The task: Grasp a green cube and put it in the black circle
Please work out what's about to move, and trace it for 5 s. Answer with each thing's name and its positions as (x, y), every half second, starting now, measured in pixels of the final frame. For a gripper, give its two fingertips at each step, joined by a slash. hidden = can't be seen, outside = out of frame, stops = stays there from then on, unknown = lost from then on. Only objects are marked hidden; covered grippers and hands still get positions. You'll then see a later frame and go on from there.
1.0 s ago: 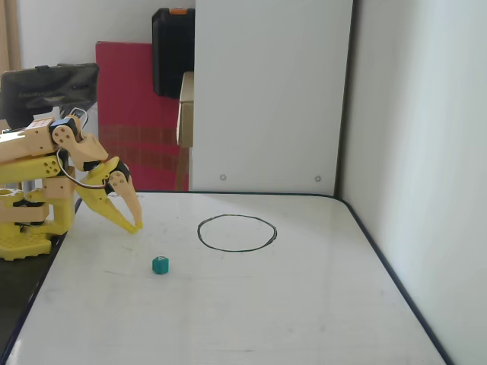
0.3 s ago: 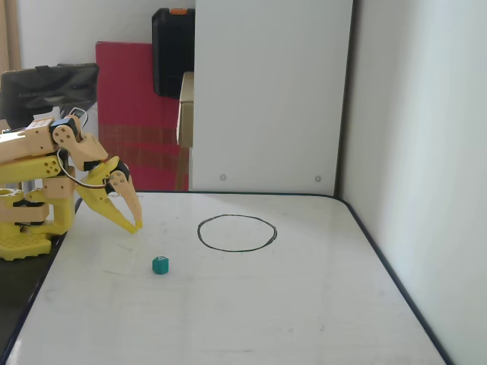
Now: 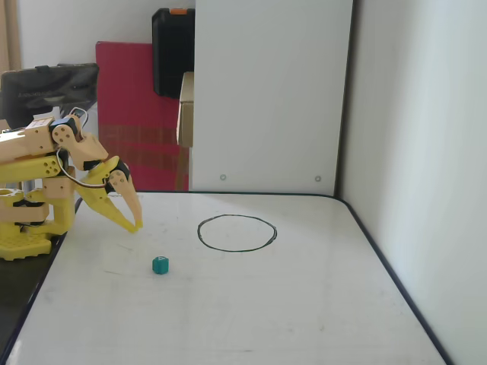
green cube: (161, 265) (161, 265) (161, 265) (161, 265) (161, 265) (159, 264) (156, 263) (187, 207) (218, 182) (237, 206) (239, 218)
gripper: (139, 229)/(139, 229) (138, 184)/(138, 184) (159, 188)/(169, 184) (148, 236)/(165, 234) (152, 258)/(170, 255) (148, 267)/(164, 265) (150, 276)/(155, 275) (183, 205)/(188, 204) (214, 175)/(219, 173) (235, 213)/(239, 212) (237, 225)/(242, 224)

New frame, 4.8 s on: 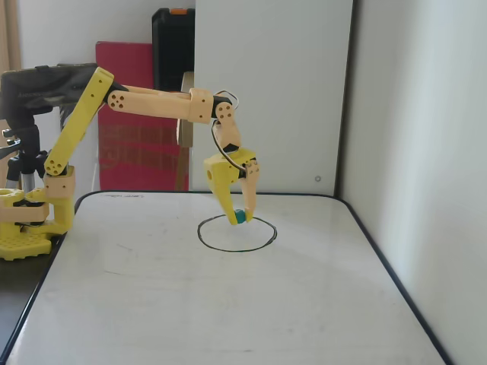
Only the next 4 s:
green cube: (239, 217) (239, 219) (238, 222) (238, 226) stops
gripper: (238, 223)/(243, 222) (237, 227)/(241, 226) (237, 228)/(243, 226) (236, 229)/(245, 226) (235, 155)/(239, 152) (167, 135)/(167, 135) (139, 178)/(139, 178) (133, 201)/(133, 201) unknown

